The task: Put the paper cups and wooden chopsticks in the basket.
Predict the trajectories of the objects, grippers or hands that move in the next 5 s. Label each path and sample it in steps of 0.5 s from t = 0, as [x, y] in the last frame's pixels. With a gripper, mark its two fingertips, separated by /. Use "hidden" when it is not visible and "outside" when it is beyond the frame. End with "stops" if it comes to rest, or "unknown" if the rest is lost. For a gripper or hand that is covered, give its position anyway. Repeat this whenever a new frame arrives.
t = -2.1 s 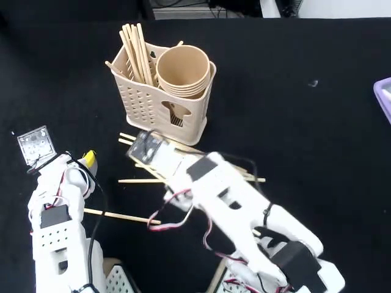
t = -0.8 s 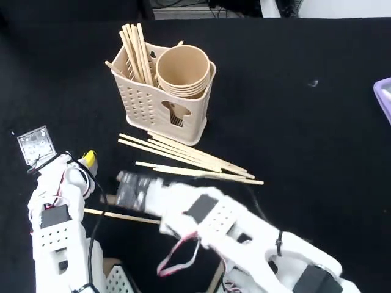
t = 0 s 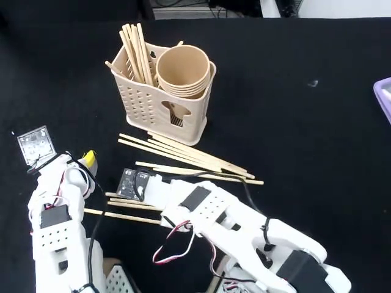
wooden chopstick: [161, 202] [164, 200] [148, 142] [133, 83] [125, 34] hidden [129, 34] [132, 71] stops
wooden chopstick: [166, 204] [167, 202] [152, 145] [137, 89] [130, 44] hidden [133, 40] [131, 73] stops
right gripper: [170, 206]/[172, 201] [171, 204]/[173, 200] [157, 153]/[162, 149] [140, 96]/[148, 91] [117, 23]/[128, 20] [118, 0]/[128, 0] [115, 15]/[125, 12] [123, 49]/[138, 40] [163, 68]/[178, 61] [183, 91]/[197, 85] [188, 115]/[203, 110]

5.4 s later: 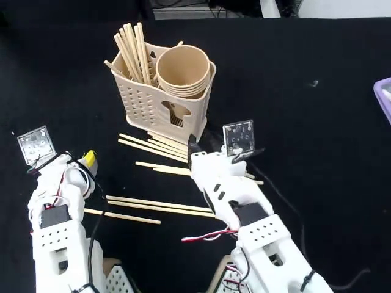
beige plastic basket: [164, 95] [166, 93] [168, 92] [169, 91] [168, 92] [167, 92] [167, 92] [169, 91] stops
stack of paper cups: [183, 76] [185, 73] [188, 71] [190, 69] [189, 70] [189, 70] [189, 70] [191, 68] stops
right gripper: [192, 135]/[207, 130] [197, 129]/[212, 125] [202, 122]/[217, 120] [206, 118]/[222, 116] [203, 117]/[220, 114] [193, 122]/[210, 118] [195, 119]/[212, 116] [205, 114]/[222, 112] [214, 119]/[231, 117] [217, 154]/[233, 148] [204, 177]/[217, 167]

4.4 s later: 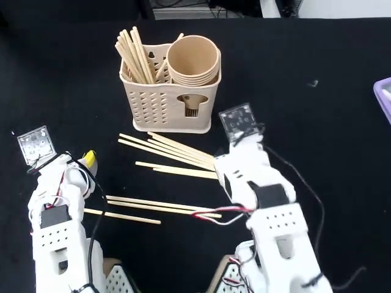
wooden chopstick: [161, 204] [161, 204] [161, 204] [161, 205] [158, 202] [152, 196] [148, 196] [144, 195] [143, 195] stops
wooden chopstick: [164, 209] [164, 209] [164, 209] [164, 210] [162, 208] [158, 203] [154, 203] [150, 204] stops
left gripper: [89, 154]/[93, 152] [89, 154]/[93, 152] [89, 154]/[93, 152] [89, 154]/[93, 152] [89, 154]/[93, 152] [85, 154]/[89, 152] [76, 154]/[80, 152] [58, 156]/[63, 154] [11, 163]/[15, 161] [1, 165]/[4, 164] [1, 166]/[4, 164]
right gripper: [219, 151]/[235, 146] [211, 165]/[225, 157] [187, 208]/[195, 194] [181, 215]/[184, 204] [180, 211]/[182, 206] [180, 207]/[183, 200] [177, 204]/[183, 194] [174, 202]/[182, 189] [166, 206]/[174, 192] [164, 205]/[172, 192] [166, 208]/[172, 194]

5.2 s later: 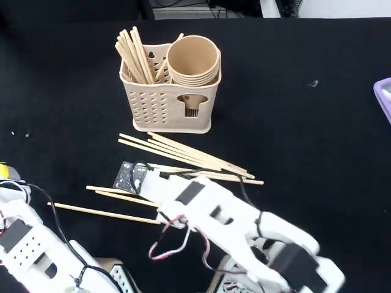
wooden chopstick: [142, 193] [142, 193] [140, 190] [144, 174] [145, 168] [148, 167] [145, 170] [148, 178] [155, 184] stops
wooden chopstick: [150, 204] [150, 201] [148, 197] [154, 179] [156, 172] [156, 171] [150, 175] [156, 185] [155, 192] [150, 187] [155, 192]
wooden chopstick: [208, 176] [208, 176] [208, 176] [208, 176] [208, 176] [208, 175] [204, 195] [211, 211] stops
left gripper: [1, 166]/[4, 164] [1, 166]/[4, 164] [1, 166]/[4, 164] [5, 162]/[8, 160] stops
right gripper: [167, 210]/[173, 195] [161, 203]/[163, 195] [166, 202]/[169, 197] [174, 189]/[183, 179] [166, 183]/[175, 171] [156, 181]/[164, 167] [156, 181]/[161, 173] [166, 192]/[173, 180] [164, 197]/[169, 189] [167, 195]/[170, 190] [170, 200]/[176, 190]

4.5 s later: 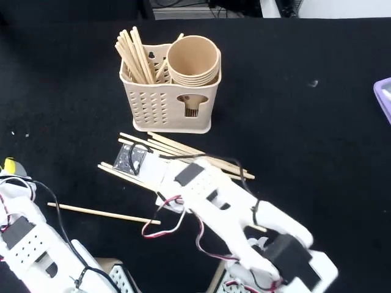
wooden chopstick: [153, 184] [153, 186] [154, 188] [154, 187] [154, 183] [151, 176] [157, 148] [149, 82] [130, 34] [138, 29] [146, 47]
wooden chopstick: [150, 187] [155, 192] [158, 195] [158, 194] [158, 189] [155, 180] [160, 152] [152, 88] [132, 41] [140, 36] hidden
left gripper: [6, 161]/[10, 159] [6, 161]/[10, 159] [6, 161]/[10, 159] [6, 161]/[10, 159] [6, 161]/[10, 159] [6, 161]/[10, 159] [7, 160]/[11, 158] [16, 158]/[20, 156] [25, 155]/[29, 153] stops
right gripper: [167, 195]/[170, 190] [170, 200]/[176, 190] [167, 200]/[174, 188] [157, 194]/[163, 185] [153, 187]/[157, 183] [155, 180]/[158, 176] [159, 153]/[164, 149] [152, 100]/[159, 95] [125, 38]/[136, 34] [130, 21]/[139, 18] [127, 35]/[140, 29]

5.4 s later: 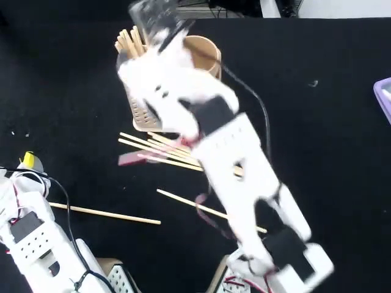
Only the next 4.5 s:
wooden chopstick: [211, 211] [211, 211] [211, 209] [210, 208] hidden hidden hidden [160, 216] [159, 212] [159, 212]
wooden chopstick: [104, 213] [104, 213] [104, 213] [104, 213] [104, 213] [104, 213] [104, 211] [104, 206] [108, 206] [108, 206]
right gripper: [121, 51]/[139, 42] [163, 164]/[175, 151] [178, 200]/[187, 186] [173, 199]/[181, 187] [164, 209]/[171, 195] [154, 219]/[161, 204] [148, 222]/[153, 209] [148, 215]/[150, 209] [167, 214]/[173, 199] [144, 216]/[150, 202]

